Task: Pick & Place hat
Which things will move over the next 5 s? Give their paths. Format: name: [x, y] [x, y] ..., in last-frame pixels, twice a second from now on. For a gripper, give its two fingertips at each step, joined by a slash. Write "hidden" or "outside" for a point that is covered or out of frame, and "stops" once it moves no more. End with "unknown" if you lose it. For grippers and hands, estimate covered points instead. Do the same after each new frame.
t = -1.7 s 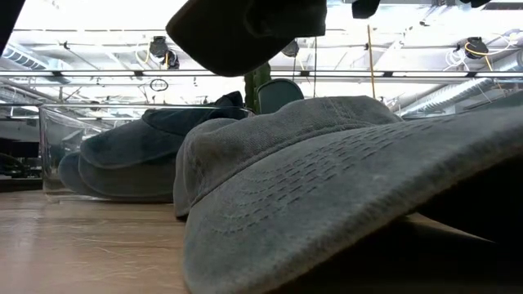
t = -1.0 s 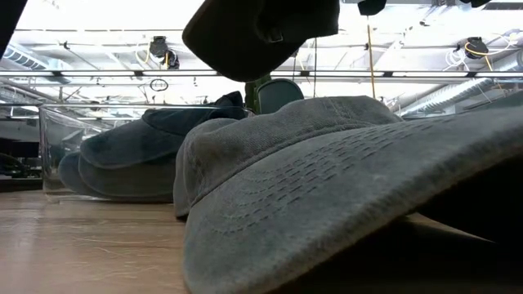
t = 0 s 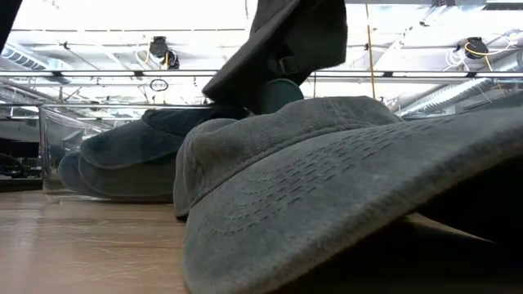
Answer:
dark gray baseball cap: [288, 44] hidden hidden hidden [366, 2] [350, 5] [352, 10] [355, 14] [355, 20] [350, 31] [349, 36]

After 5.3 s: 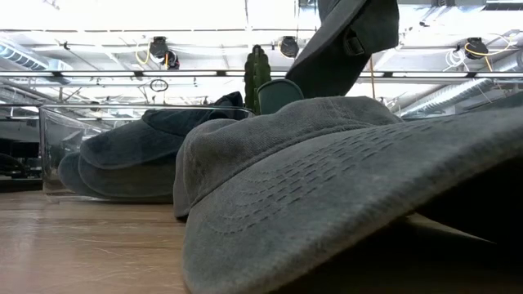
dark gray baseball cap: [350, 37] [351, 52] [358, 65] [362, 77] [365, 87] [372, 102] [396, 129] [407, 134] [410, 129] [406, 115] [408, 114]
right gripper: outside outside [369, 10]/[373, 12] [368, 33]/[371, 36] [371, 50]/[374, 52] [380, 74]/[383, 76] [400, 110]/[404, 112] [411, 119]/[414, 121] [412, 107]/[415, 109] [403, 63]/[413, 83] [395, 18]/[409, 43]

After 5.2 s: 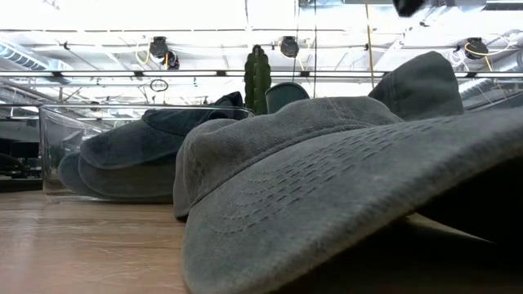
dark gray baseball cap: [409, 114] [409, 114] [418, 140] hidden hidden hidden hidden hidden hidden hidden hidden
teal plastic bin: [404, 156] [404, 156] [406, 156] [415, 156] stops
right gripper: [391, 0]/[402, 16] [358, 30]/[387, 40] [406, 129]/[413, 129] [418, 158]/[423, 158] [419, 158]/[423, 158] [387, 109]/[391, 110] [375, 102]/[379, 103] [392, 159]/[396, 159] [382, 89]/[386, 90] [371, 20]/[376, 21] [389, 63]/[373, 59]

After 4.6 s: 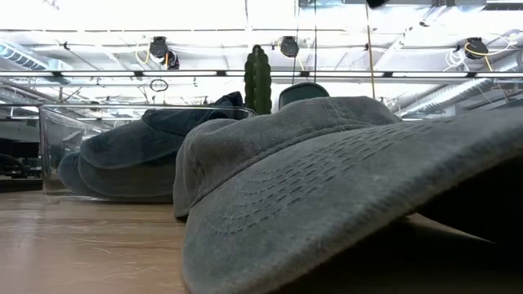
gray baseball cap: [339, 180] [339, 180] [351, 176] [409, 159] [415, 159] [415, 159] [417, 161] [420, 163] [440, 124] [424, 63] [376, 4]
right gripper: [369, 6]/[373, 7] [393, 77]/[373, 71] [430, 133]/[383, 123] [515, 123]/[441, 123] [513, 91]/[451, 99] [492, 135]/[427, 131] [467, 154]/[424, 148] [435, 142]/[421, 140] [442, 73]/[434, 74] outside outside

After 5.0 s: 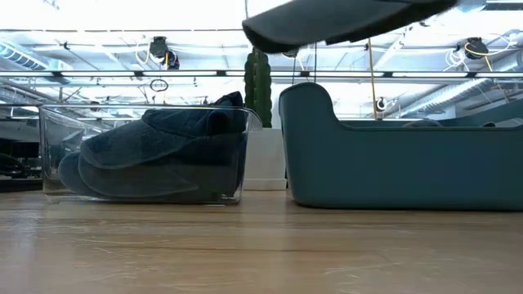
gray baseball cap: [376, 4] [391, 20] [393, 30] [391, 39] [393, 54] [403, 85] [412, 107] [415, 111] [415, 109] [426, 115] [439, 123]
teal plastic bin: [415, 156] [415, 156] [415, 156] [415, 156] [415, 156] [415, 156] [415, 156] [415, 156] [415, 156] [420, 156] [427, 157]
right gripper: outside outside outside outside [367, 15]/[371, 17] [369, 54]/[373, 57] [380, 84]/[385, 86] [378, 73]/[382, 68] [350, 46]/[355, 41] [346, 77]/[352, 76] [355, 104]/[360, 104]

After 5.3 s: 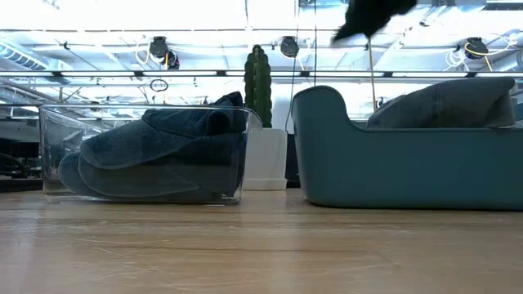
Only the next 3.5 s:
left gripper: outside outside outside [113, 0]/[142, 2] [93, 15]/[128, 39] [86, 31]/[122, 58] stops
right gripper: [331, 41]/[335, 42] [388, 0]/[405, 37] [396, 42]/[417, 72] [401, 42]/[425, 71] [415, 41]/[437, 69] [420, 47]/[440, 74] [420, 51]/[440, 76] [420, 53]/[440, 78]

